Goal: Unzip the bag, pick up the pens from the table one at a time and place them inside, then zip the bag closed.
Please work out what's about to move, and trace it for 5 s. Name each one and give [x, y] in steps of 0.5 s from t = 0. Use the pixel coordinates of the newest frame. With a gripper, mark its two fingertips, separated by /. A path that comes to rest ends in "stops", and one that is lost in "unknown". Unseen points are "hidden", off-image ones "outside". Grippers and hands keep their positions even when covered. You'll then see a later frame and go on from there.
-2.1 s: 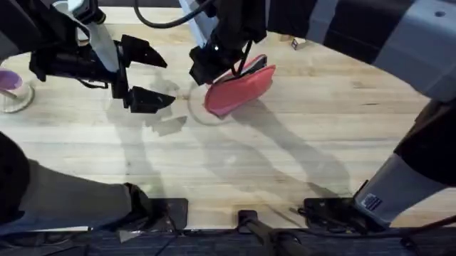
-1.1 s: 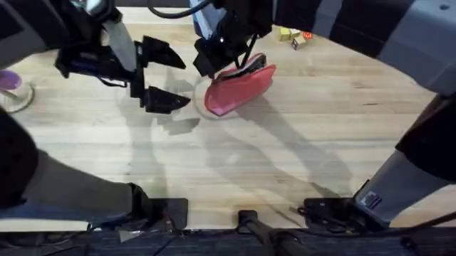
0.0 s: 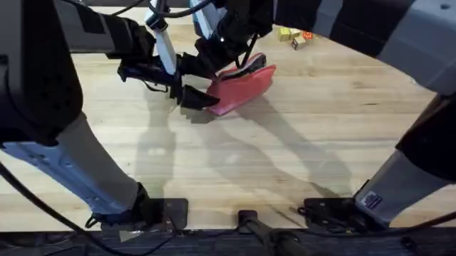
robot's left gripper: [217, 78]/[219, 97] [219, 87]/[219, 87] stops
robot's right gripper: [206, 69]/[206, 69] [208, 68]/[208, 68] [257, 50]/[257, 50] [296, 45]/[296, 45] [267, 30]/[267, 29] [247, 40]/[259, 9] [250, 35]/[262, 0] [247, 65]/[251, 34] [243, 71]/[238, 36] [241, 72]/[235, 39] [236, 76]/[231, 49]

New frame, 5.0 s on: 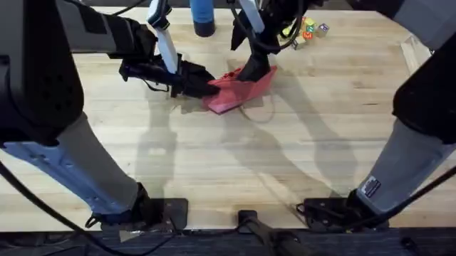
robot's right gripper: [236, 76]/[231, 49] [233, 74]/[229, 48] [231, 72]/[228, 50] [228, 76]/[227, 65] [228, 72]/[228, 72] [232, 63]/[232, 63] [254, 54]/[254, 53] [288, 49]/[288, 48] [285, 67]/[285, 67] [296, 63]/[303, 49] [309, 46]/[317, 24]

